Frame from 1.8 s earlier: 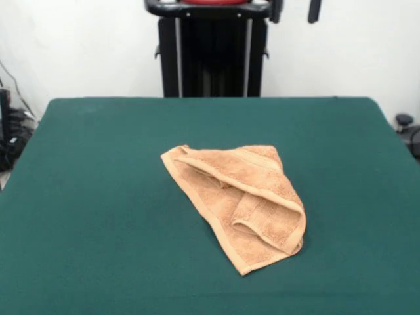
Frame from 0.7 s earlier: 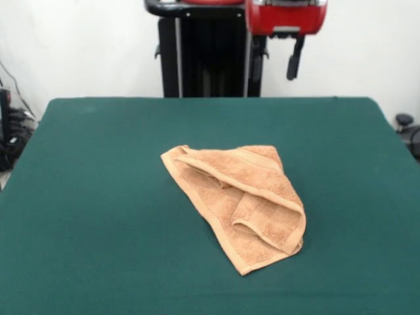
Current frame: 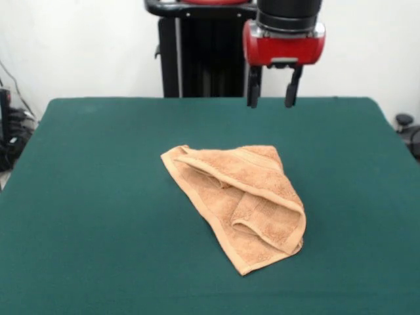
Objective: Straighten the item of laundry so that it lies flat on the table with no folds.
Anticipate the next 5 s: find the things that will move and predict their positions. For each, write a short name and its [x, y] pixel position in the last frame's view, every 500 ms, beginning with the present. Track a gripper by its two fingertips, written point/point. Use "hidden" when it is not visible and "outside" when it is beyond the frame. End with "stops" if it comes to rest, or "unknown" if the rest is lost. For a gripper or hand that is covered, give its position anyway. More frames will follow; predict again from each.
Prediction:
gripper: [287, 107]/[260, 107] [287, 127]/[258, 127] [280, 145]/[251, 145] [263, 151]/[234, 150] [261, 158]/[232, 158] [279, 172]/[249, 173] [294, 178]/[265, 182] [309, 179]/[279, 185] [320, 179]/[289, 186] [308, 179]/[278, 186] [289, 178]/[261, 184]

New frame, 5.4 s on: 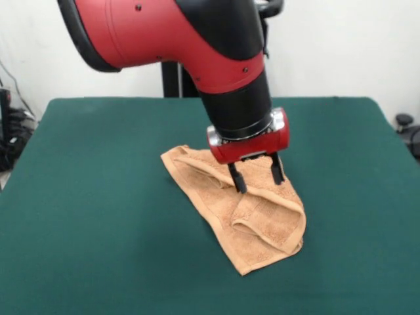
gripper: [282, 181]/[254, 187] [273, 185]/[247, 191] [286, 185]/[259, 192] [288, 187]/[261, 194] [282, 189]/[254, 195] [250, 194]/[225, 200] [241, 194]/[217, 200] [256, 194]/[231, 201] [264, 194]/[239, 202] [252, 193]/[227, 200] [243, 182]/[217, 189]

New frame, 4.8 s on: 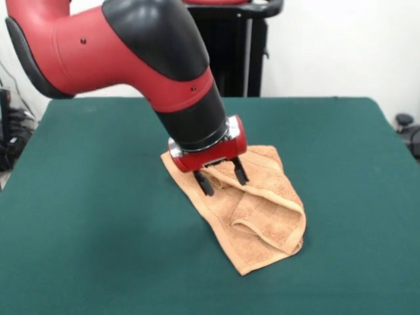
gripper: [243, 182]/[218, 190] [240, 171]/[214, 179] [239, 168]/[213, 176] [238, 167]/[213, 175] [234, 170]/[210, 177] [236, 172]/[212, 180] [236, 174]/[212, 182] [235, 175]/[211, 182] [232, 174]/[209, 182] [237, 168]/[215, 176] [238, 168]/[217, 175]

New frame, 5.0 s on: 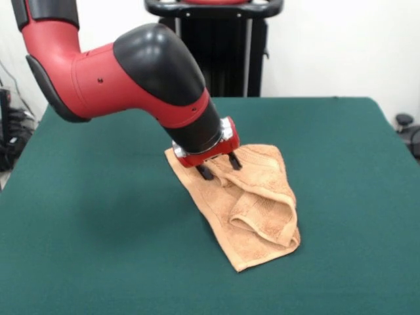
orange towel: [243, 197] [243, 197] [243, 197] [243, 197] [244, 197] [248, 198] [257, 198] [264, 199] [267, 199] stops
gripper: [238, 168]/[217, 175] [239, 168]/[218, 175] [239, 168]/[218, 176] [231, 172]/[231, 172] [232, 172]/[232, 172] [238, 172]/[237, 172] [251, 171]/[250, 171] [256, 171]/[256, 171] [262, 169]/[262, 169] stops

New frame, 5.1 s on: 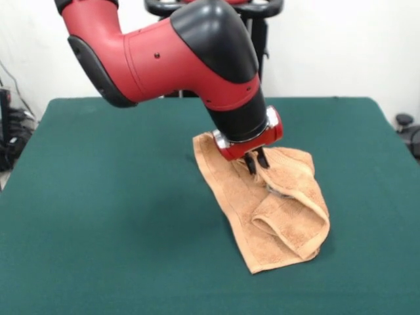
gripper: [264, 168]/[264, 168] [269, 166]/[269, 166] [278, 164]/[278, 164] [282, 163]/[281, 163] [285, 162]/[284, 162] [292, 160]/[292, 160] [293, 158]/[293, 158] [291, 157]/[290, 157] [283, 156]/[283, 156] stops

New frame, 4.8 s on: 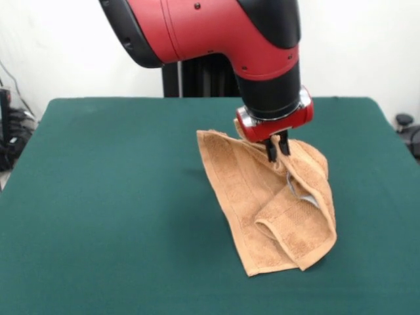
orange towel: [272, 197] [272, 198] [272, 197] [271, 197] [268, 197] [266, 199] [266, 205] stops
gripper: [284, 156]/[283, 157] [282, 157]/[282, 157] [280, 158]/[280, 158] [281, 156]/[280, 156] [279, 158]/[279, 158] [274, 162]/[273, 162] [272, 164]/[246, 168] [280, 153]/[254, 155] [284, 160]/[255, 162] [238, 175]/[209, 176] [239, 180]/[210, 182]

